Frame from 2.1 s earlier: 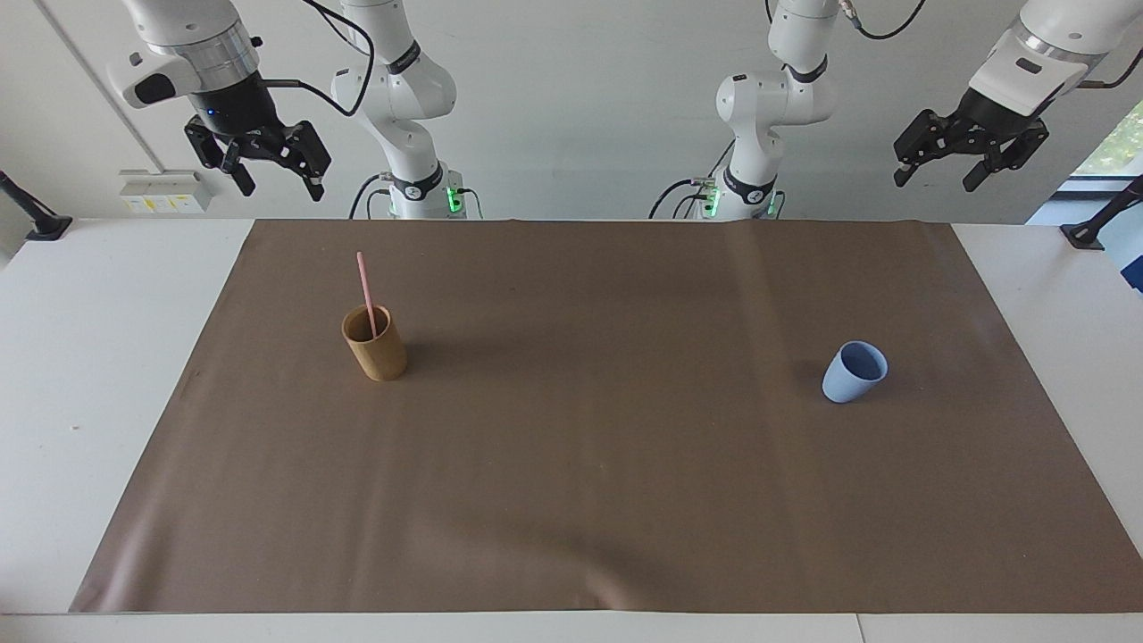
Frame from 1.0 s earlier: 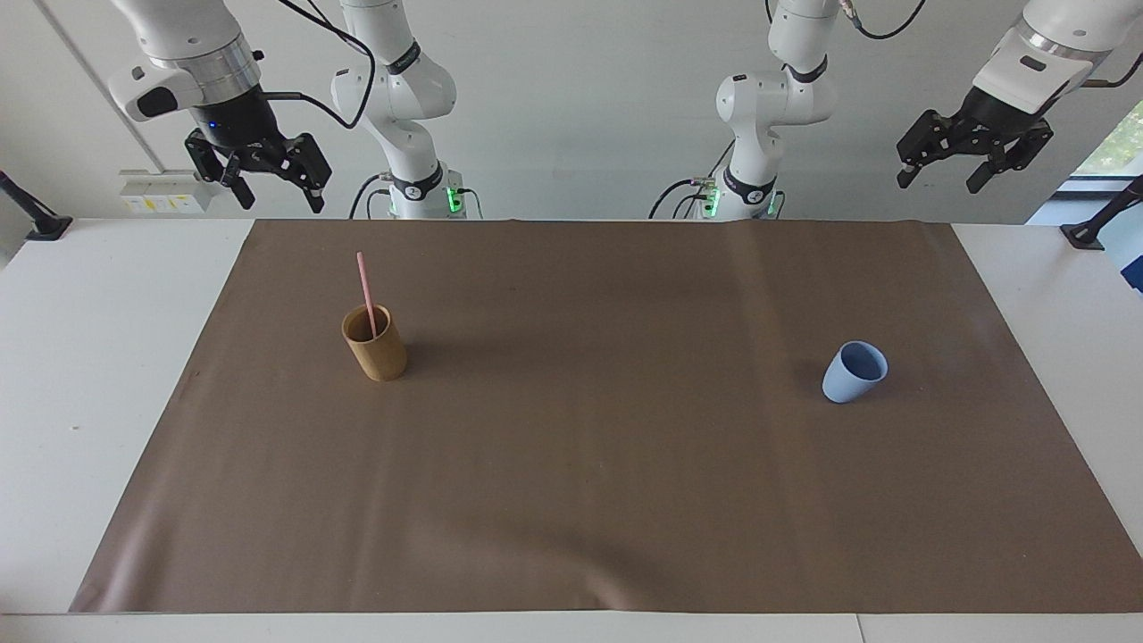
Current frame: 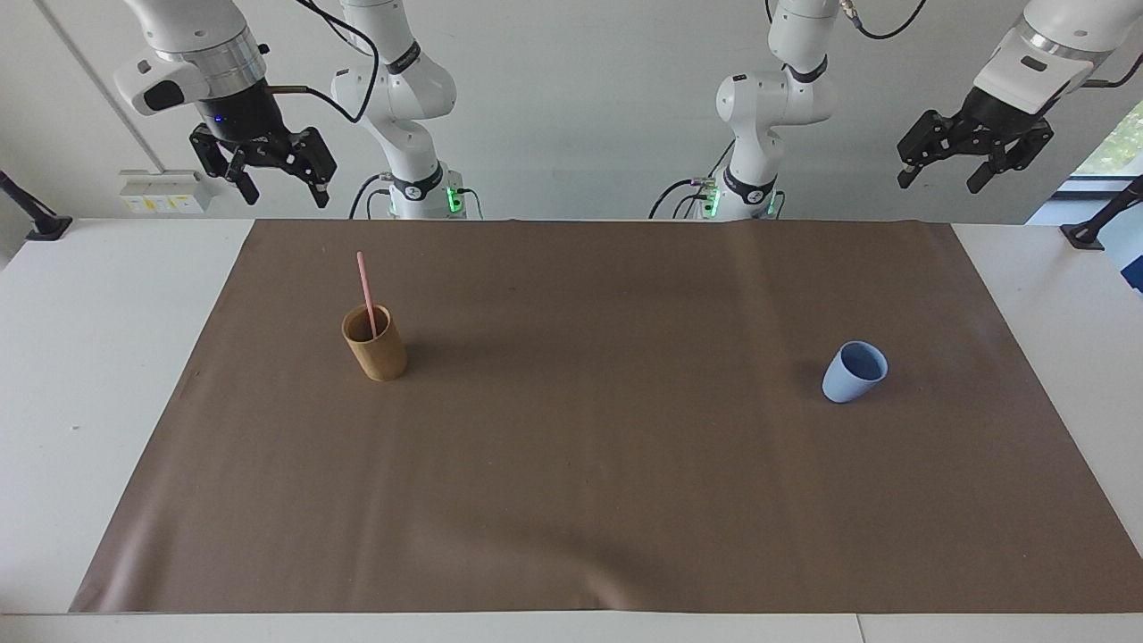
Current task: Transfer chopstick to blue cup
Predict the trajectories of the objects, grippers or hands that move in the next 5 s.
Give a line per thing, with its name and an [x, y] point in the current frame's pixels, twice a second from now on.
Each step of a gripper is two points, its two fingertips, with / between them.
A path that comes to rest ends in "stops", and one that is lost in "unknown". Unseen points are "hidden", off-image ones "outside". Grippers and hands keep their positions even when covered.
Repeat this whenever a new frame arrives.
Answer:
robot's left gripper: [907, 183]/[972, 187] [905, 183]/[971, 188] [916, 192]/[984, 195] [915, 213]/[982, 217] [920, 261]/[984, 264] [900, 301]/[959, 305] [881, 344]/[935, 346] [872, 373]/[921, 374] [873, 383]/[894, 383] [879, 382]/[882, 382] [872, 376]/[875, 377]

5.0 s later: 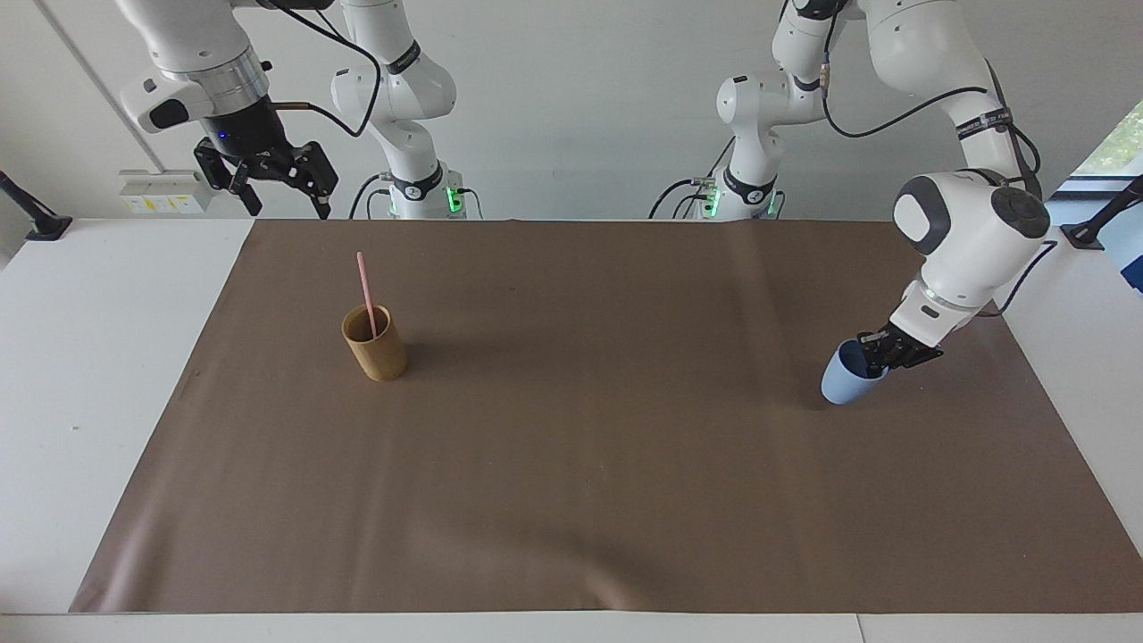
blue cup: [852, 372] [733, 359] [623, 335] [574, 317] stops
pink chopstick: [370, 309] [370, 309] [370, 309] [370, 309] [370, 309] [370, 309] [369, 309] [368, 309] [364, 300] [356, 261] [414, 222]
robot's left gripper: [872, 376]/[875, 376] [754, 369]/[757, 370] [630, 336]/[633, 336] [587, 318]/[590, 319] [572, 318]/[597, 319] [576, 302]/[625, 305] [707, 275]/[762, 278] [861, 230]/[925, 237] [893, 216]/[960, 224] [874, 199]/[939, 208] [874, 197]/[938, 205]
robot's right gripper: [260, 212]/[324, 215] [275, 228]/[337, 231] [300, 240]/[362, 241] [325, 258]/[380, 257] [337, 265]/[388, 263] [337, 274]/[387, 272] [355, 276]/[379, 273] [364, 273]/[367, 273] [360, 261]/[363, 260] [349, 218]/[352, 217] [410, 170]/[413, 170]

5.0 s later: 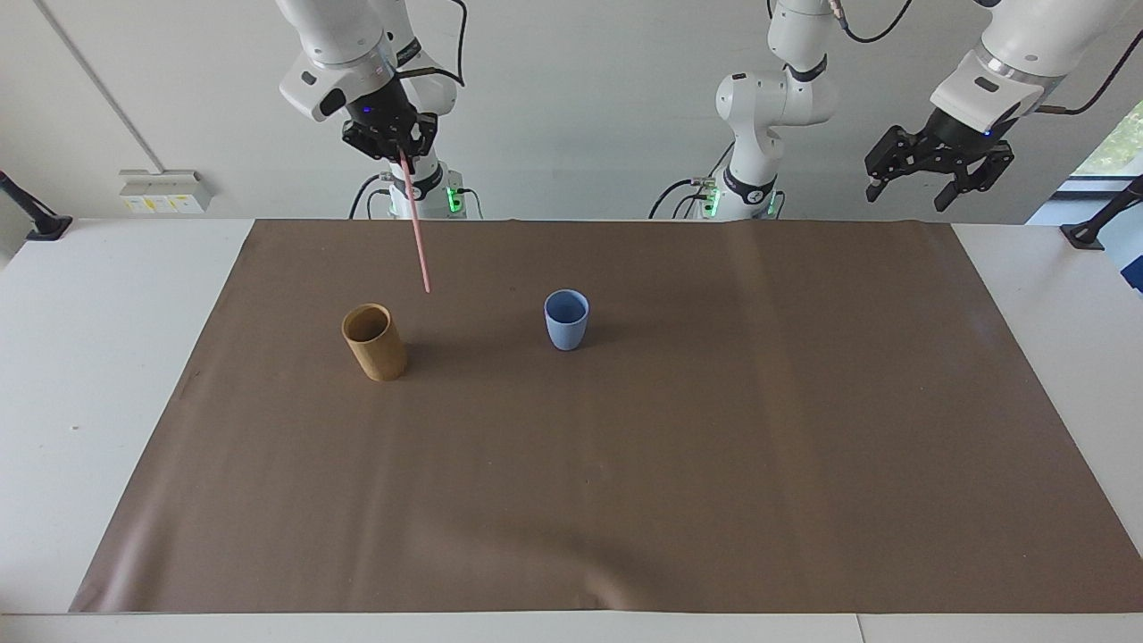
pink chopstick: [414, 221] [510, 238] [572, 255] [577, 256] [571, 264] [568, 277] [568, 286] stops
robot's right gripper: [410, 171]/[414, 170] [522, 195]/[525, 195] [577, 210]/[580, 211] [581, 209]/[585, 210] [575, 217]/[578, 217] [573, 227]/[576, 228] [553, 227]/[591, 232] [491, 257]/[545, 261] [429, 246]/[489, 254] [382, 201]/[445, 212] [277, 170]/[337, 185]

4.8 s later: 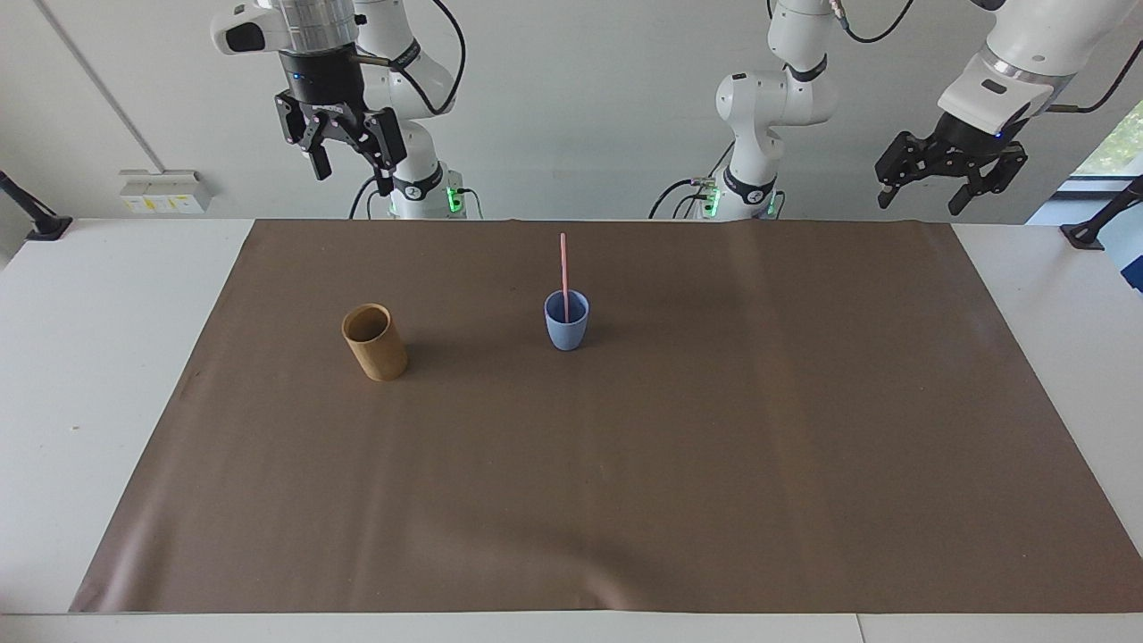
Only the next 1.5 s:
robot's right gripper: [325, 177]/[383, 193] [252, 191]/[315, 201] [265, 211]/[326, 219] [265, 211]/[326, 219]

